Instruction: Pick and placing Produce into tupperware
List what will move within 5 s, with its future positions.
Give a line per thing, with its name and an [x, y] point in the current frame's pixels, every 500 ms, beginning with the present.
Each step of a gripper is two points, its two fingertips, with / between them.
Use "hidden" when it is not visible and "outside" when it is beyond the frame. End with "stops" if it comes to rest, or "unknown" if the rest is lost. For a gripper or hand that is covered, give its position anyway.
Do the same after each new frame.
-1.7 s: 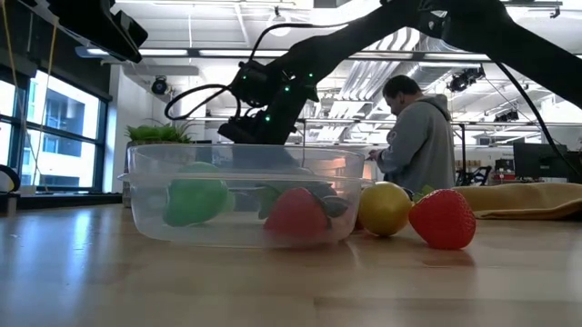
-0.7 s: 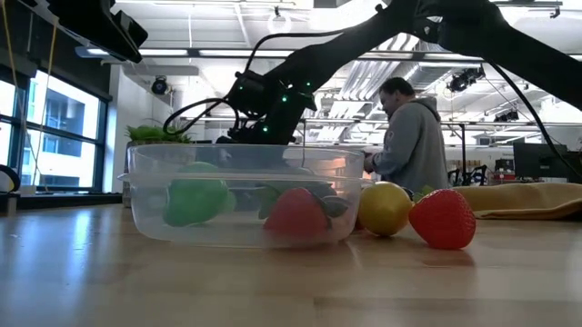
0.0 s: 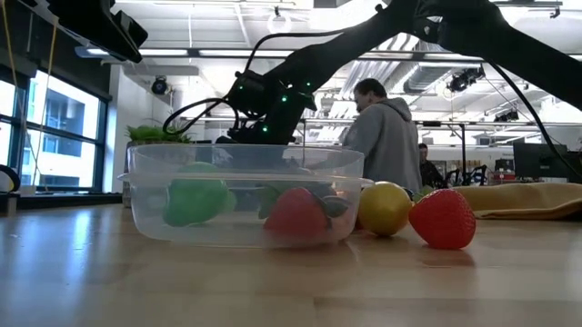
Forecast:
purple toy eggplant: [247, 200] [246, 200] [251, 193] [261, 141] [259, 89] [240, 84] [225, 123] [221, 154] [217, 185] [215, 205] [204, 207]
robot's right gripper: [234, 204]/[246, 207] [233, 203]/[242, 205] [234, 171]/[242, 175] [261, 131]/[267, 137] [259, 90]/[266, 99] [240, 70]/[256, 84] [222, 129]/[237, 143] [221, 191]/[234, 197] [212, 191]/[226, 196] [205, 189]/[227, 197] [176, 178]/[206, 192]

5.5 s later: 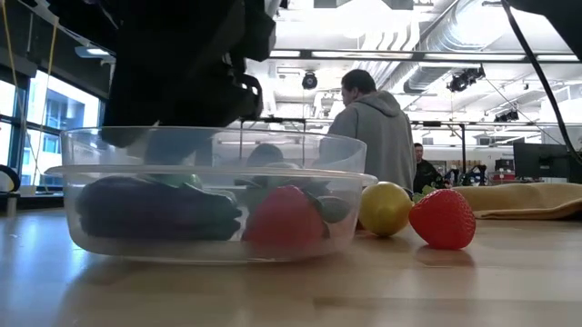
yellow toy lemon: [384, 209] [384, 209] [384, 209] [384, 209] [384, 209] [384, 209] [384, 209] [384, 209] [378, 209] [366, 209] [360, 209]
robot's right gripper: [114, 144]/[151, 172] [150, 95]/[179, 123] [319, 66]/[345, 76] [396, 48]/[434, 60] [432, 100]/[470, 107] [437, 171]/[479, 185] [423, 187]/[474, 203] [413, 202]/[464, 216] [408, 218]/[461, 231] [412, 231]/[465, 240] [408, 242]/[462, 252]

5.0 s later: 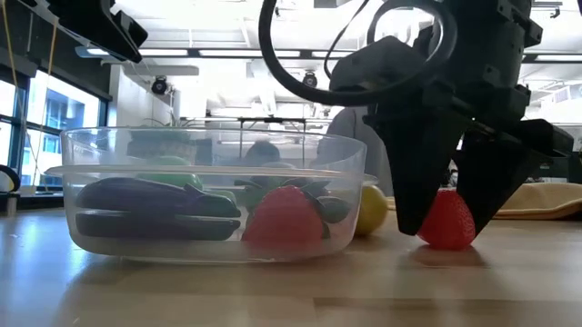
red toy strawberry: [442, 219] [441, 219] [417, 172] [355, 84] [286, 74] [220, 130] [218, 194] [218, 202] [218, 205] stops
robot's right gripper: [408, 242]/[462, 252] [412, 243]/[449, 249] [397, 190]/[428, 200] [327, 76]/[349, 106] [268, 75]/[284, 104] [204, 136]/[218, 155] [202, 194]/[217, 204] [192, 175]/[212, 192] [212, 147]/[223, 157] [240, 147]/[240, 154] [217, 127]/[217, 142]

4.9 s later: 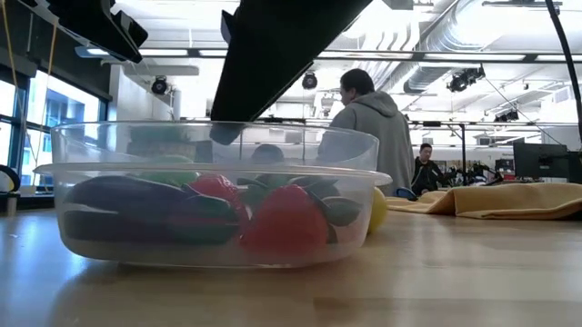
robot's right gripper: [222, 126]/[220, 143] [207, 91]/[224, 112] [276, 79]/[276, 98] [393, 110]/[360, 123] [391, 171]/[357, 171] [383, 198]/[350, 196] [384, 204]/[352, 203] [385, 215]/[353, 214] [388, 220]/[357, 220] [387, 230]/[357, 230] [385, 228]/[355, 228]

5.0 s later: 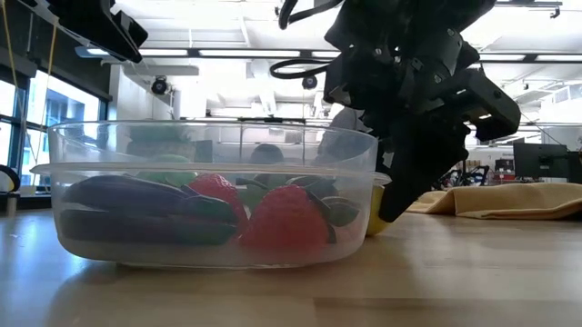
yellow toy lemon: [367, 209] [376, 209] [360, 125] [304, 95] [243, 121] [220, 156] [225, 184] [227, 189] stops
robot's right gripper: [385, 228]/[355, 228] [391, 224]/[363, 224] [389, 146]/[368, 157] [306, 72]/[293, 90] [226, 122]/[218, 137] [226, 159]/[218, 174] [222, 152]/[212, 170] [267, 58]/[254, 85] [357, 151]/[364, 167] [388, 180]/[372, 189] [368, 182]/[346, 182]

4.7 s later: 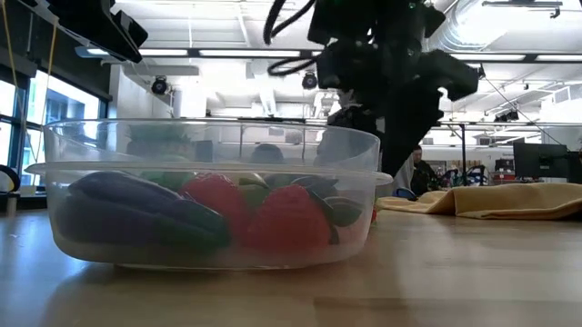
red toy strawberry: [355, 212] [355, 212] [355, 212] [355, 212] [355, 212] [355, 212] hidden hidden [312, 31] [313, 71] [315, 137]
robot's right gripper: [385, 180]/[362, 185] [373, 188]/[349, 189] [376, 198]/[350, 199] [375, 211]/[339, 209] [377, 221]/[340, 217] [377, 233]/[346, 230] [372, 233]/[352, 231] [371, 195]/[355, 195] [306, 46]/[298, 62] [308, 98]/[290, 113] [310, 162]/[288, 171]

